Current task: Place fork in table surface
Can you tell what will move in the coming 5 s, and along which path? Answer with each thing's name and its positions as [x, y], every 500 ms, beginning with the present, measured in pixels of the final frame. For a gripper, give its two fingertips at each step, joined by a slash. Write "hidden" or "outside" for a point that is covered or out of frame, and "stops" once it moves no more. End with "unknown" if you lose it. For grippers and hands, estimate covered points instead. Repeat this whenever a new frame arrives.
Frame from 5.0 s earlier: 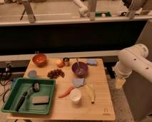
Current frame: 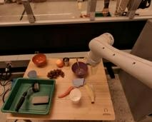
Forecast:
robot's right gripper: [93, 74]/[84, 60] [91, 73]/[81, 59] [87, 70]/[78, 57] [84, 69]/[75, 57] [83, 69]/[75, 59] [86, 69]/[75, 58] [85, 67]/[73, 57] [86, 67]/[74, 59] [86, 67]/[73, 61] [84, 67]/[72, 63] [83, 67]/[72, 64]

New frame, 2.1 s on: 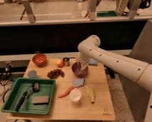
robot's right gripper: [83, 69]/[75, 60] [86, 68]/[75, 57] [85, 67]/[73, 58] [86, 67]/[73, 60] [85, 67]/[73, 62] [84, 67]/[72, 63] [84, 67]/[73, 64] [84, 68]/[73, 65] [85, 69]/[73, 67] [83, 69]/[76, 67] [82, 69]/[79, 69]

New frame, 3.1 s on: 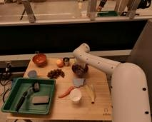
metal fork: [79, 66] [79, 66] [79, 66] [80, 65] [80, 65] [80, 65] [80, 64] stops
robot's right gripper: [84, 67]/[73, 65] [84, 68]/[73, 66] [85, 69]/[73, 67] [83, 69]/[77, 68] [82, 69]/[80, 68] [82, 68]/[81, 68] [81, 65]/[80, 65] [81, 64]/[80, 64] [80, 64]/[80, 64] stops

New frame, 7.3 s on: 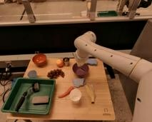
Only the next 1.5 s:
metal fork: [80, 67] [80, 68] [81, 70] [88, 70]
robot's right gripper: [80, 65]/[79, 66] [80, 67]/[79, 67] [80, 69]/[79, 70] [86, 69]/[85, 69]

